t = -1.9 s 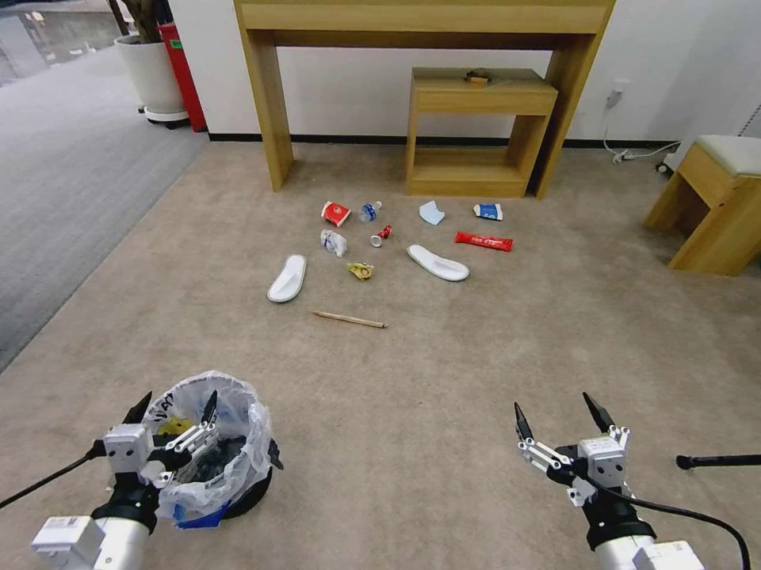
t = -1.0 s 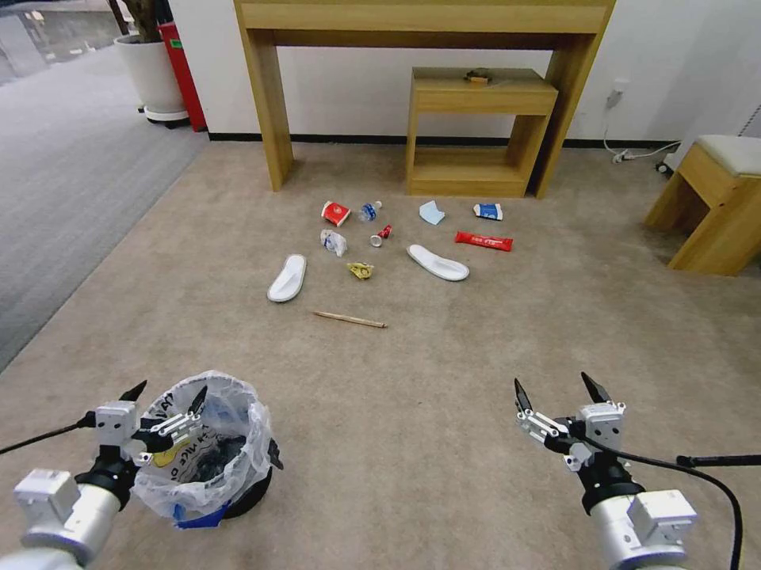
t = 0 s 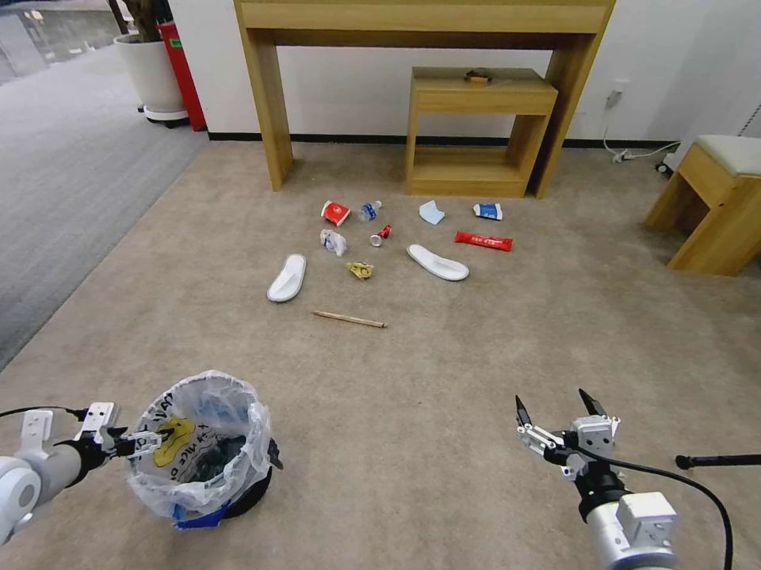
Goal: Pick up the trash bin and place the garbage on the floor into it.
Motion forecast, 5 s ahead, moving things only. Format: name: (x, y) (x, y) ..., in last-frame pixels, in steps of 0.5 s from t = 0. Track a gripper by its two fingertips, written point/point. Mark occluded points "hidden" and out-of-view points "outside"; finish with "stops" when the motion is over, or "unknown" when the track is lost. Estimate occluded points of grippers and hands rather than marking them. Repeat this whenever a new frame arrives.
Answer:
trash bin with plastic liner: (206, 449) (206, 449) (207, 455) (217, 442) (230, 419) (227, 442) (225, 466) (229, 472) (235, 468) stops
wooden stick: (350, 319) (350, 319) (350, 319) (350, 319) (350, 319) (350, 319) (350, 319) (363, 329) (387, 351) (411, 375) (435, 418)
white slipper: (288, 279) (288, 279) (288, 279) (288, 279) (288, 279) (288, 279) (288, 279) (298, 287) (317, 304) (335, 324) (350, 357)
yellow snack wrapper: (360, 271) (360, 271) (360, 271) (360, 271) (360, 271) (360, 271) (360, 271) (373, 278) (395, 294) (417, 314) (439, 344)
crumpled white plastic wrapper: (334, 242) (334, 242) (334, 242) (334, 242) (334, 242) (334, 242) (334, 242) (345, 249) (363, 262) (382, 278) (398, 304)
robot's left gripper: (126, 434)/(174, 434) (137, 437)/(174, 437) (160, 437)/(171, 437) (181, 420)/(181, 420) (190, 410)/(190, 410) (194, 458)/(194, 458) (161, 469)/(162, 469) (176, 464)/(176, 464) (183, 459)/(183, 458) (188, 454)/(188, 454) (189, 454)/(189, 454)
robot's right gripper: (580, 393)/(517, 399) (583, 394)/(519, 400) (585, 394)/(520, 398) (594, 388)/(528, 390) (605, 370)/(537, 371) (604, 360)/(535, 363) (607, 356)/(536, 360) (603, 358)/(533, 362) (605, 363)/(536, 365) stops

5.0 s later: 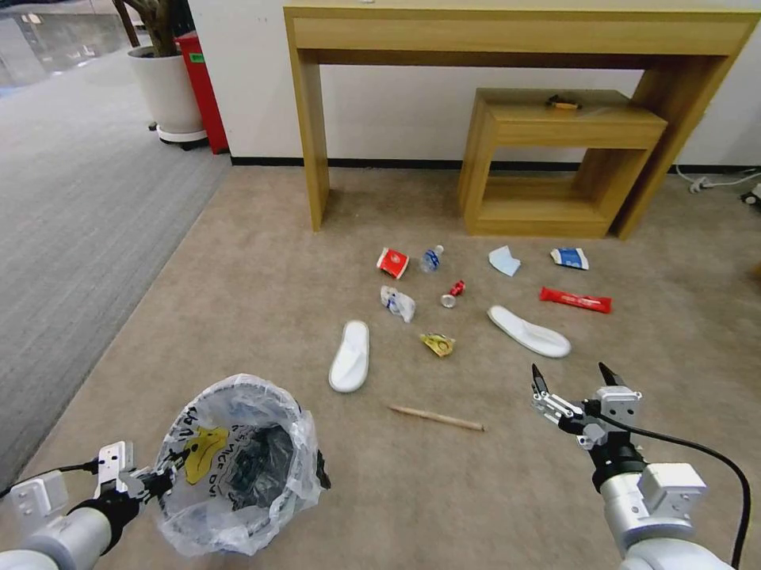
trash bin with plastic liner: (239, 466) (239, 457) (212, 460) (196, 459) (194, 460) (198, 458) (200, 455) (202, 453) (206, 451) (216, 448) (234, 442)
wooden stick: (435, 418) (466, 468) (467, 472) (467, 474) (467, 474) (467, 474) (463, 473) (462, 473) (462, 467) (457, 424) (365, 331)
white slipper: (350, 357) (369, 395) stops
yellow snack wrapper: (439, 344) (464, 380) stops
crumpled white plastic wrapper: (398, 304) (417, 332) (418, 335) (419, 336) (419, 336) (419, 336) (415, 337) (414, 337) (416, 337) (419, 336) hidden
robot's left gripper: (189, 454)/(189, 454) (188, 448)/(189, 448) (157, 448)/(157, 448) (140, 457)/(140, 457) (143, 455)/(143, 454) (144, 452)/(145, 452) (146, 448)/(147, 448) (150, 448)/(150, 448) (155, 444)/(155, 444) (165, 442)/(165, 442) (185, 431)/(185, 431)
robot's right gripper: (602, 367)/(534, 368) (595, 371)/(530, 374) (529, 395)/(489, 426) (511, 460)/(486, 495) (482, 463)/(462, 497) (477, 467)/(460, 497) (472, 468)/(457, 493) (468, 472)/(456, 491) (462, 471)/(458, 478) (452, 431)/(452, 431) (394, 330)/(394, 330)

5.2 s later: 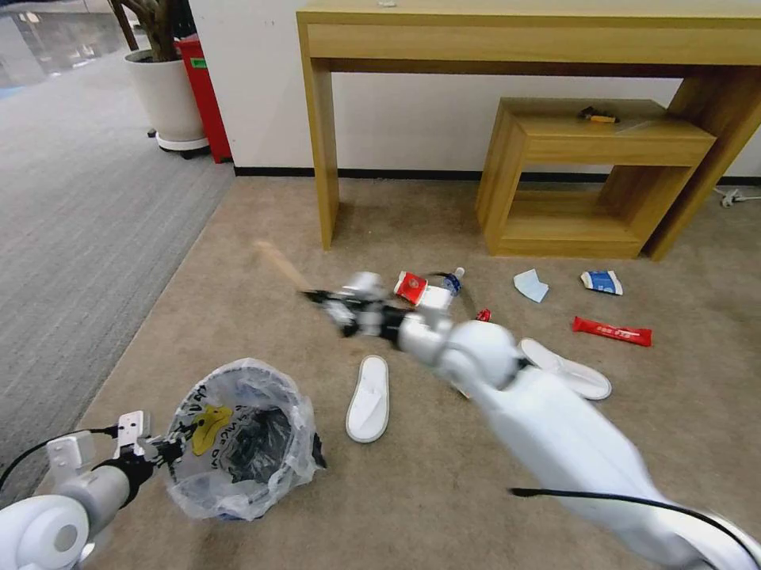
trash bin with plastic liner: (243, 439) (257, 450) (257, 444) (243, 445) (235, 449) (227, 451) (226, 450) (221, 453) (225, 452) (229, 451) (231, 450)
wooden stick: (309, 292) (212, 353) (222, 422) (245, 484) (251, 490) (244, 491) (243, 489) (238, 494) (241, 491) stops
white slipper: (369, 400) (369, 400) (369, 400) (369, 400) (369, 400) (370, 408) (375, 449) (390, 450) (387, 450) (383, 449) (380, 442)
yellow snack wrapper: (466, 385) (466, 385) (466, 385) (466, 385) (466, 385) (468, 392) (479, 431) (496, 432) stops
crumpled white plastic wrapper: hidden (419, 336) (419, 336) (419, 336) (419, 336) (420, 342) (428, 372) (441, 373) stops
robot's left gripper: (195, 428)/(195, 428) (214, 428)/(214, 428) (214, 424)/(214, 424) (196, 428)/(196, 428) (191, 433)/(191, 433) (184, 436)/(184, 436) (180, 436)/(181, 436) (176, 438)/(176, 438) (180, 438)/(180, 438) (183, 436)/(183, 436) (185, 434)/(186, 434)
robot's right gripper: (313, 296)/(313, 296) (204, 355)/(203, 355) (207, 382)/(196, 394) (278, 327)/(244, 354) (439, 355)/(400, 374) (460, 349)/(421, 364) (456, 351)/(417, 367) (430, 400)/(393, 413) (400, 448)/(363, 459) (393, 453)/(368, 460) (384, 447)/(379, 448)

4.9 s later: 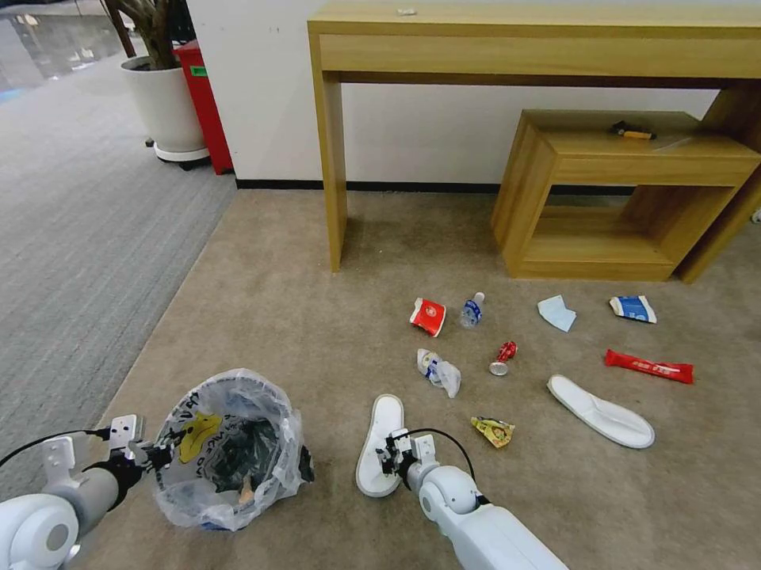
trash bin with plastic liner: (231, 450) (234, 450) (245, 448) (253, 442) (253, 440) (251, 442) (247, 448) stops
wooden stick: (246, 489) (251, 489) (261, 487) (268, 480) (263, 480) (258, 485) (257, 493) stops
white slipper: (380, 446) (380, 408) (354, 329) (248, 343) (246, 411) (270, 431) (264, 436) stops
yellow snack wrapper: (493, 431) (496, 432) hidden hidden (496, 432) (496, 432) hidden (501, 452) (508, 484) (514, 507) (513, 508)
crumpled white plastic wrapper: (439, 373) (441, 373) (441, 373) hidden (441, 373) (441, 373) (442, 377) (443, 386) (447, 414) (449, 431) (449, 431)
robot's left gripper: (185, 435)/(185, 435) (189, 433)/(189, 433) (203, 429)/(203, 429) (215, 417)/(215, 417) (212, 416)/(212, 416) (206, 416)/(206, 416) (207, 428)/(208, 428) stops
robot's right gripper: (387, 451)/(377, 454) (385, 407)/(385, 407) (369, 305)/(368, 306) (247, 337)/(247, 337) (241, 390)/(236, 398) (298, 344)/(269, 370) (472, 370)/(431, 389) (516, 387)/(472, 401) (508, 386)/(465, 399) (517, 443)/(480, 463) (522, 485)/(492, 514)

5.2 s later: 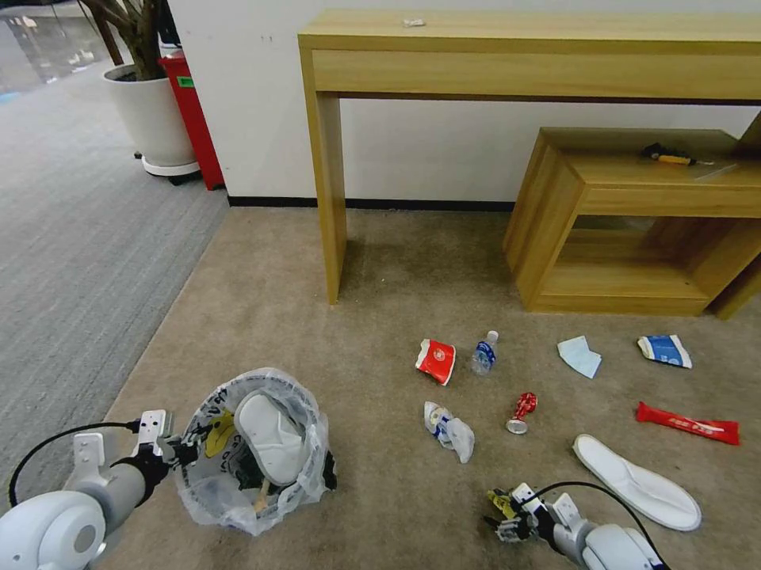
trash bin with plastic liner: (253, 451) (255, 451) (257, 450) (262, 449) (268, 448) (270, 447) (268, 447) (263, 449) (262, 449) (267, 449) (271, 449)
wooden stick: (263, 495) (264, 495) (265, 495) (269, 493) (275, 491) (277, 489) (275, 489) (270, 491) (271, 491) (274, 491) (277, 493)
white slipper: (270, 439) (272, 438) (273, 437) (279, 436) (285, 435) (288, 434) (284, 432) (277, 433) (276, 433) (281, 432) (283, 432)
yellow snack wrapper: (512, 508) (498, 470) (483, 433) (406, 424) (313, 422) (267, 441) (286, 478) (283, 477) (284, 477) (288, 477) (292, 478)
robot's left gripper: (211, 430)/(211, 430) (213, 427)/(213, 427) (214, 427)/(215, 427) (222, 422)/(222, 422) stops
robot's right gripper: (517, 492)/(488, 520) (497, 497)/(482, 512) (480, 465)/(479, 466) (393, 334)/(393, 334) (259, 383)/(259, 383) (252, 408)/(240, 426) (285, 355)/(251, 394) (427, 372)/(394, 393) (445, 411)/(415, 432) (465, 422)/(434, 441) (462, 430)/(441, 441)

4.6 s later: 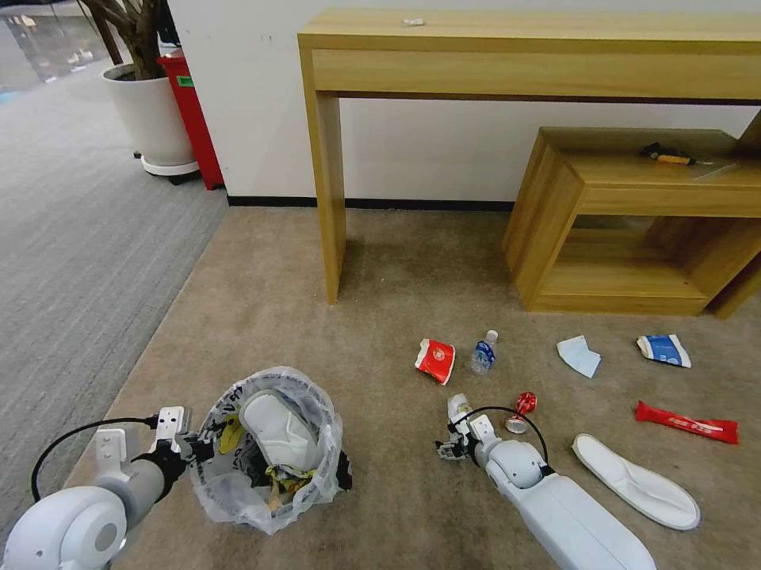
crumpled white plastic wrapper: (460, 427) (452, 432) (430, 381) (355, 354) (255, 377) (245, 404) (258, 418) (278, 452) (281, 455) (281, 458) (275, 461)
robot's right gripper: (468, 426)/(438, 444) (461, 430)/(443, 440) (451, 400)/(450, 400) (352, 320)/(352, 320) (251, 412)/(251, 412) (254, 403)/(247, 428) (271, 368)/(247, 418) (314, 341)/(283, 383) (434, 337)/(396, 360) (466, 353)/(425, 372) (467, 359)/(427, 379)

